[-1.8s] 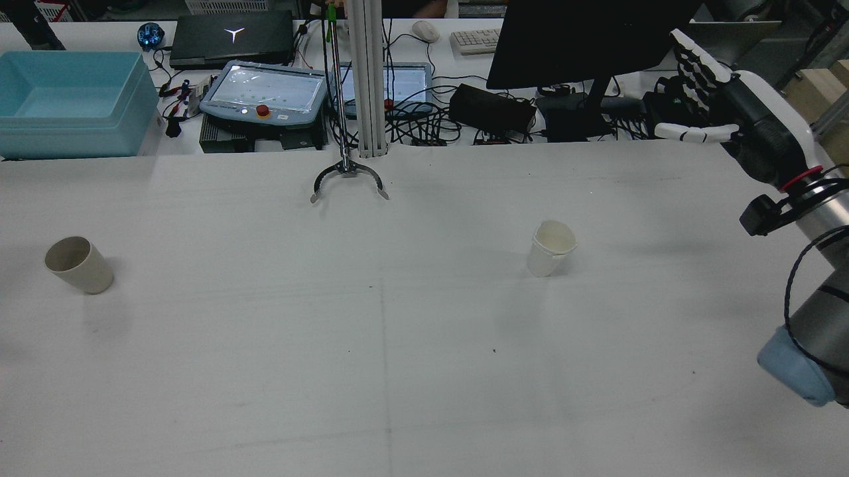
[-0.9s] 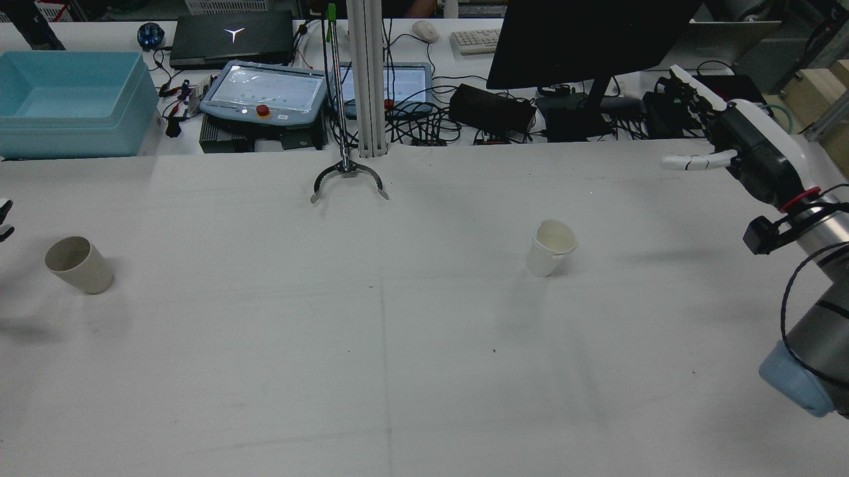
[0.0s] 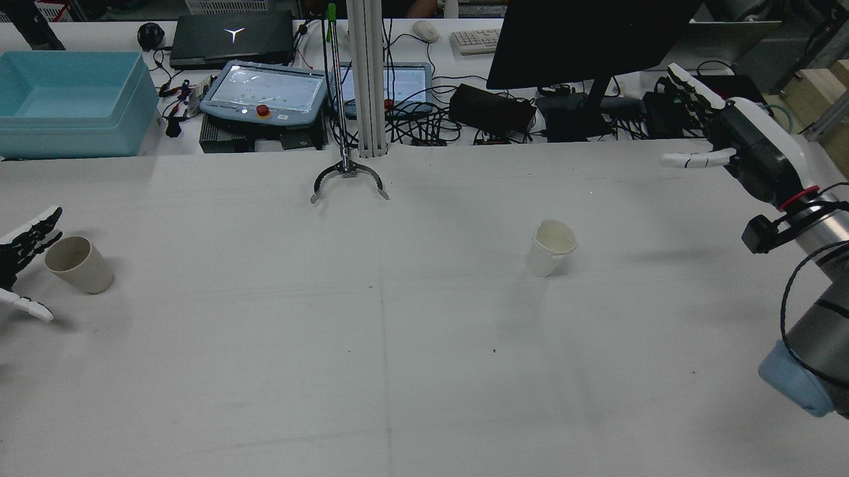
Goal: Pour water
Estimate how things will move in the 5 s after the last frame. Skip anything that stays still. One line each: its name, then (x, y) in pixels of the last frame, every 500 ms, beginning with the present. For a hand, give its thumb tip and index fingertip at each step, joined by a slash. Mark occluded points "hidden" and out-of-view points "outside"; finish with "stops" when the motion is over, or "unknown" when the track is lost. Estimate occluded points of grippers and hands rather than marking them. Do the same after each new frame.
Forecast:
left robot hand: (52, 319)/(61, 208) (61, 313)/(72, 206) (71, 308)/(84, 204) (86, 310)/(102, 208) (93, 309)/(110, 211) (100, 301)/(116, 218) (103, 292)/(120, 222) (100, 284)/(118, 221) (97, 283)/(120, 221) (96, 287)/(124, 224) (95, 290)/(127, 226)
right robot hand: (661, 159)/(667, 65) (660, 160)/(667, 67) (659, 162)/(665, 69) (658, 163)/(662, 71) (655, 163)/(661, 73) (654, 164)/(659, 74) (654, 164)/(657, 75) (653, 164)/(656, 76) (633, 178)/(637, 92) (604, 200)/(610, 115) (577, 226)/(583, 145)

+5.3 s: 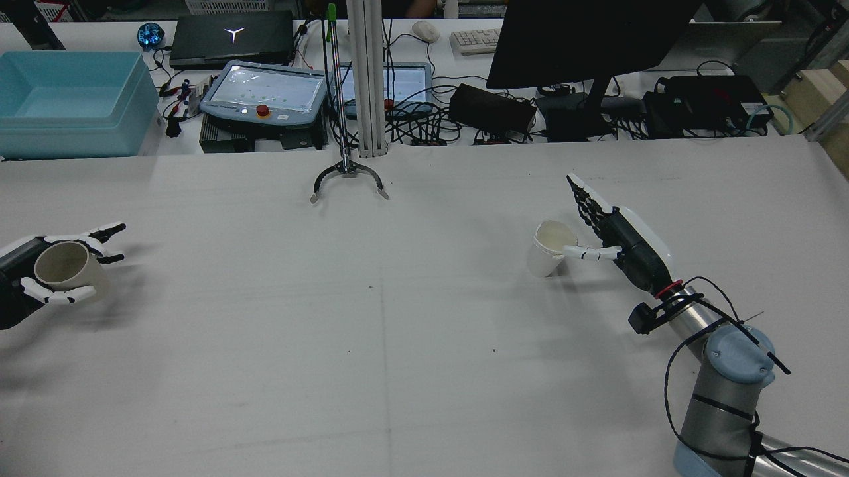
beige paper cup: (70, 270) (62, 276) (60, 282) (58, 286) (56, 289) (54, 289) (59, 288) (116, 273) (187, 261) (321, 262) (370, 276)
white paper cup: (552, 248) (552, 248) (552, 248) (551, 248) (551, 248) (549, 248) (557, 253) (559, 225) (560, 198) (554, 182) (493, 193)
left robot hand: (94, 290)/(126, 227) (86, 296)/(118, 232) (82, 301)/(114, 236) (79, 304)/(111, 240) (76, 306)/(109, 244) (74, 306)/(108, 242) (80, 305)/(113, 242) (136, 291)/(168, 230) (206, 281)/(237, 223) (339, 289)/(369, 231) (386, 304)/(418, 244)
right robot hand: (561, 250)/(568, 175) (554, 258)/(562, 187) (550, 255)/(557, 187) (545, 255)/(550, 189) (536, 261)/(539, 196) (532, 260)/(536, 196) (533, 257)/(535, 196) (535, 228)/(534, 164) (535, 201)/(532, 134) (528, 183)/(525, 111) (463, 213)/(452, 127)

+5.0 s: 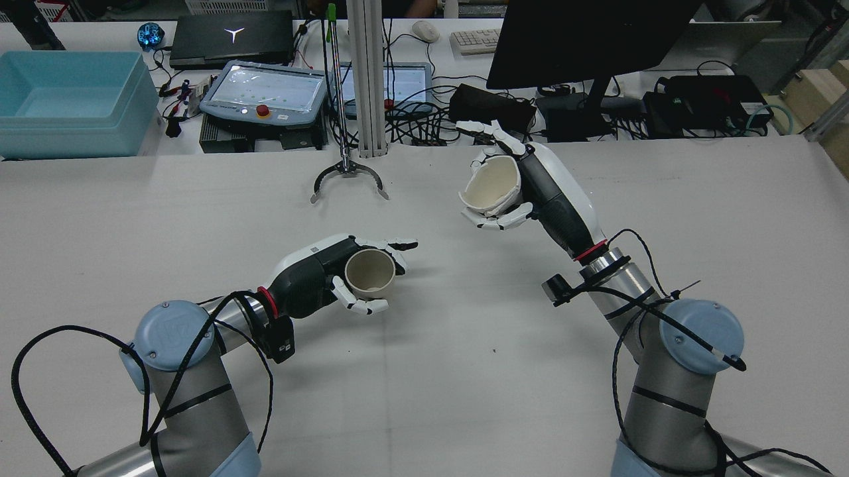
beige paper cup: (370, 276) (375, 280) (387, 295) (388, 299) (360, 286) (234, 256) (85, 249) (15, 273) (5, 285) stops
white paper cup: (495, 191) (459, 212) (435, 218) (434, 224) (453, 206) (529, 146) (598, 137) (633, 141) stops
left robot hand: (386, 303)/(418, 244) (390, 310)/(422, 248) (402, 324)/(433, 261) (404, 328)/(434, 265) (376, 313)/(407, 252) (252, 278)/(284, 219) (108, 267)/(134, 206) (40, 289)/(59, 224) (23, 304)/(41, 232) (19, 315)/(30, 227) (14, 325)/(19, 222)
right robot hand: (463, 211)/(455, 125) (452, 244)/(411, 157) (435, 252)/(378, 169) (431, 259)/(371, 180) (445, 238)/(395, 158) (505, 170)/(490, 83) (571, 148)/(561, 70) (607, 147)/(592, 78) stops

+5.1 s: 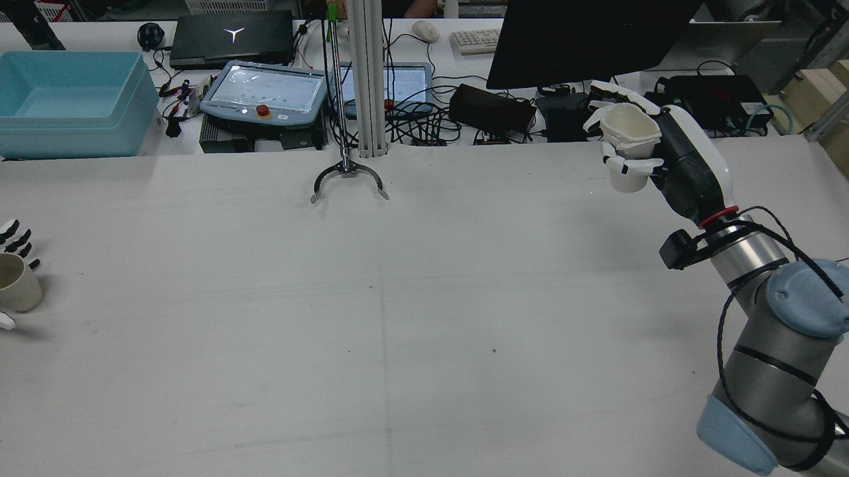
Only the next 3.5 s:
white paper cup: (630, 146) (645, 133) (649, 160) (644, 182) (645, 185) (656, 204) (653, 221) (604, 220)
right robot hand: (605, 151)/(590, 83) (618, 139)/(605, 72) (623, 162)/(610, 113) (620, 182)/(605, 149) (623, 188)/(608, 152) (635, 207)/(627, 155) (638, 216)/(647, 151) (623, 206)/(652, 142)

